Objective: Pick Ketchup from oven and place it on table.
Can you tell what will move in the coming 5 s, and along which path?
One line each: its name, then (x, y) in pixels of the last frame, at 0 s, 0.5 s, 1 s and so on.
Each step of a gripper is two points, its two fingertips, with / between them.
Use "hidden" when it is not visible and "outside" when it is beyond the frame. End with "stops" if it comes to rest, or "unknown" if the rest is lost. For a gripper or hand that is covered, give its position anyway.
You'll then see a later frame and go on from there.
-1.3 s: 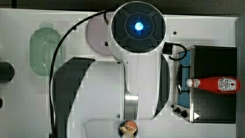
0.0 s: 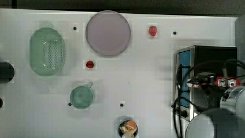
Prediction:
red ketchup bottle: (216, 85) (216, 85) (216, 85) (215, 84) (215, 85) (216, 80) (217, 69) (170, 57) hidden hidden hidden
gripper: (203, 110)/(196, 83) (219, 105)/(216, 82) (227, 94)/(228, 73) (219, 96)/(221, 77) (217, 95)/(218, 79) (221, 93)/(222, 79) (223, 86)/(220, 69) (186, 55)/(176, 35) (122, 64)/(109, 51) (122, 81)/(114, 71) (127, 86)/(120, 76)

